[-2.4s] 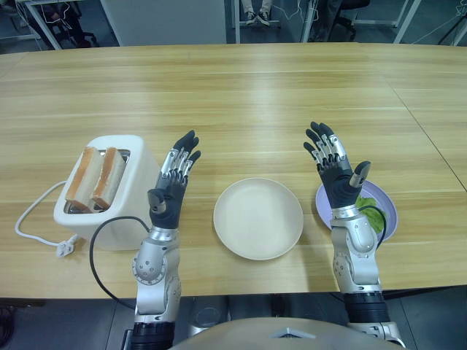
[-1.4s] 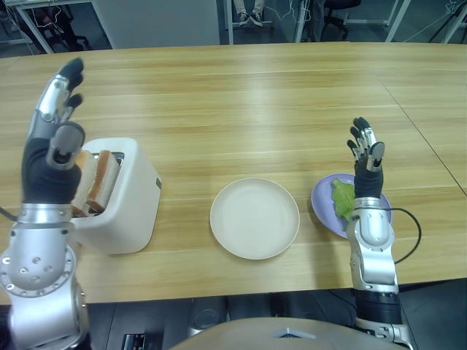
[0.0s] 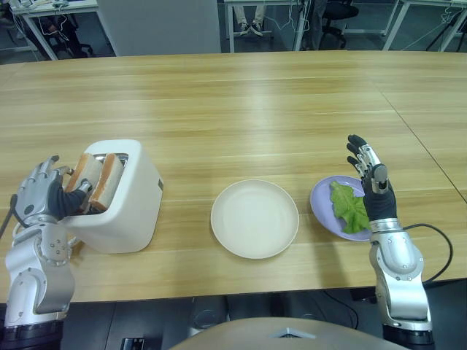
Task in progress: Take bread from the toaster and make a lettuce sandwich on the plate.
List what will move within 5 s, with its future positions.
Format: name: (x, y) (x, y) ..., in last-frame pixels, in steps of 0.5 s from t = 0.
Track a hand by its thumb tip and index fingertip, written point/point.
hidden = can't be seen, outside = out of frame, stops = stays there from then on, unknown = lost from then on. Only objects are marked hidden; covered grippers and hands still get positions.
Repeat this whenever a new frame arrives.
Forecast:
white bread slice: (88, 187) (89, 184) (64, 133) (175, 166) (251, 201) (267, 220) (269, 215) stops
white bread slice: (108, 186) (108, 186) (108, 186) (108, 186) (108, 186) (108, 186) (108, 186) (108, 186) (108, 186) (108, 185) (115, 157)
green lettuce leaf: (355, 208) (355, 208) (355, 208) (354, 199) (346, 181) (318, 172) (282, 191) (269, 202) stops
left robot hand: (88, 182)/(71, 171) (91, 179)/(75, 168) (48, 124)/(31, 111) (167, 155)/(158, 139) (247, 187)/(244, 172) (264, 204)/(261, 191) (262, 203)/(256, 177) (220, 189)/(200, 140) (150, 170)/(105, 115) (117, 173)/(83, 141) (116, 152)/(98, 132)
right robot hand: (380, 167)/(352, 136) (358, 192)/(364, 156) (362, 214)/(367, 182) (362, 210)/(358, 188) (357, 197)/(348, 179) (331, 189)/(323, 170) (297, 204)/(286, 188) (281, 221)/(268, 192) (277, 226)/(264, 185) (299, 213)/(278, 162) (313, 212)/(289, 153)

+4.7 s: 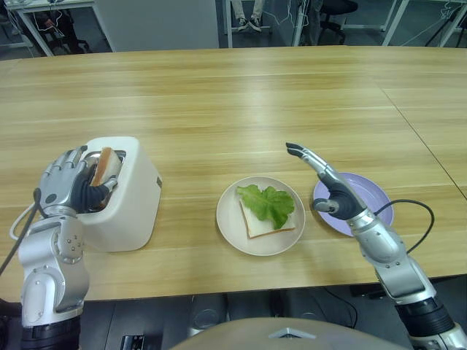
white bread slice: (267, 214) (269, 214) (270, 214) (270, 214) (270, 214) (270, 213) (266, 211) (263, 208) (267, 208) (263, 208) (252, 172)
white bread slice: (108, 184) (119, 138) (166, 135) (264, 194) (276, 195) (267, 203) (262, 202) (259, 195) (263, 196) (260, 195) (253, 160)
green lettuce leaf: (268, 204) (270, 204) (271, 204) (271, 204) (272, 204) (272, 205) (269, 203) (266, 200) (269, 200) (266, 200) (258, 165)
round beige plate: (261, 216) (263, 216) (264, 216) (264, 216) (264, 216) (264, 216) (261, 214) (258, 210) (262, 211) (258, 210) (250, 170)
left robot hand: (115, 179)/(96, 160) (117, 134)/(99, 114) (161, 127)/(148, 109) (268, 177)/(267, 164) (278, 178)/(277, 168) (271, 188)/(267, 178) (271, 183)/(261, 164) (255, 140)/(250, 104) (227, 207)/(234, 199) (228, 273)/(236, 264) (223, 211)/(229, 203)
right robot hand: (315, 205)/(287, 149) (312, 217)/(289, 156) (308, 235)/(287, 171) (306, 263)/(279, 201) (301, 269)/(272, 217) (292, 261)/(267, 219) (283, 243)/(263, 210) (276, 201)/(268, 176) (296, 232)/(287, 223) (289, 283)/(279, 274) (268, 217)/(262, 209)

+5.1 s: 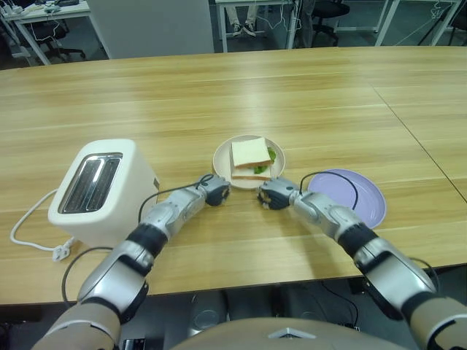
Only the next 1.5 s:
white bread slice: (250, 165) (259, 149) (251, 148) (243, 146)
white bread slice: (251, 152) (261, 137) (252, 136) (243, 134)
green lettuce leaf: (256, 158) (266, 144) (258, 143) (249, 141)
round beige plate: (249, 162) (259, 146) (250, 145) (242, 143)
left robot hand: (223, 198)/(228, 191) (233, 187)/(232, 174) (169, 182)/(198, 152) (106, 178)/(164, 130)
right robot hand: (264, 203)/(259, 195) (273, 183)/(271, 175) (350, 169)/(317, 145) (426, 155)/(364, 115)

